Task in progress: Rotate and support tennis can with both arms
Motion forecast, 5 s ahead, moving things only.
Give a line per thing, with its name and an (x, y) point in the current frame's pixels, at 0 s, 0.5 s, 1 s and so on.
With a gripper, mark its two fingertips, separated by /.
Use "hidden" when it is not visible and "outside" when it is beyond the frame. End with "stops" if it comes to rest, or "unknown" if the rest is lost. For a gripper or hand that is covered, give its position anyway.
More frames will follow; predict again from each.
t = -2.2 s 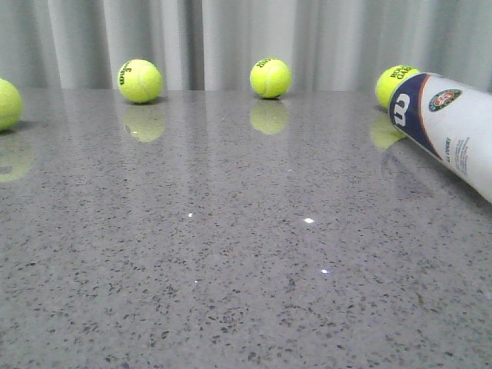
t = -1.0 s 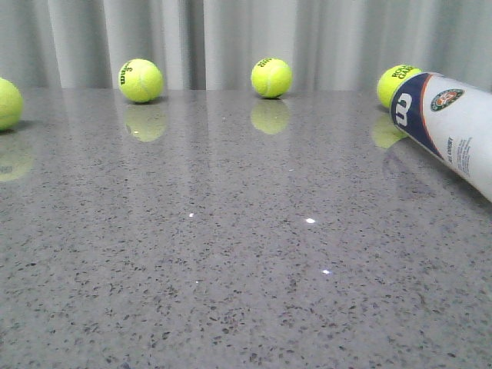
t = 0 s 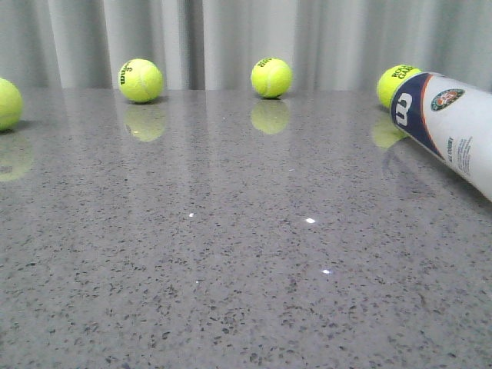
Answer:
white and blue tennis can: (464, 131) (464, 131) (466, 129) (462, 121) (342, 117) (263, 120) (246, 134) (241, 136) stops
robot's right gripper: outside outside (453, 118)/outside (447, 108)/outside (315, 73)/(350, 72) (248, 139)/(250, 118) (247, 144)/(245, 118) (254, 79)/(252, 54) outside outside outside

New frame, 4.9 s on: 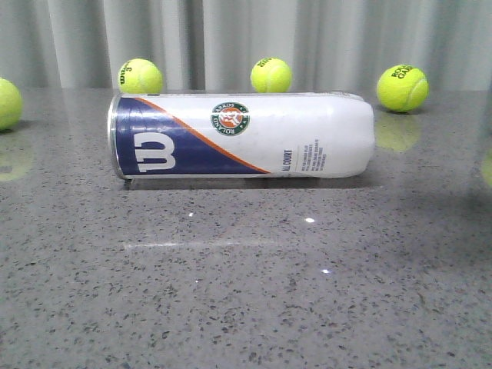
white and blue tennis can: (241, 136) (240, 138) (240, 139) (240, 137) (240, 137) (240, 137) (240, 136) (240, 137) (244, 134) (254, 124) (252, 86)
robot's left gripper: outside outside outside outside outside outside (5, 79)/(39, 44) (81, 111)/(110, 74) (140, 125)/(166, 87) (159, 100)/(164, 91) (175, 34)/(176, 31)

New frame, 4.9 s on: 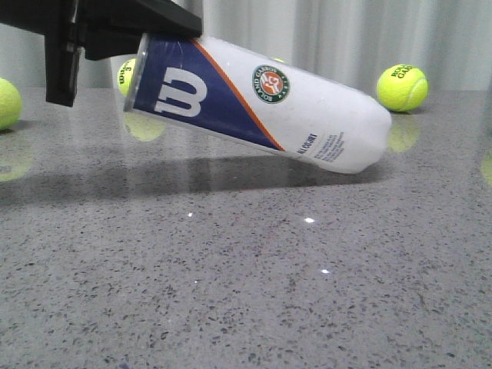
white and blue tennis can: (259, 106) (224, 5) (190, 23) (156, 41) (135, 52) (151, 50) (184, 49) (174, 55) (175, 55) (172, 55) (171, 55)
robot's left gripper: (178, 49)/(180, 46) outside outside outside outside outside outside outside outside outside outside

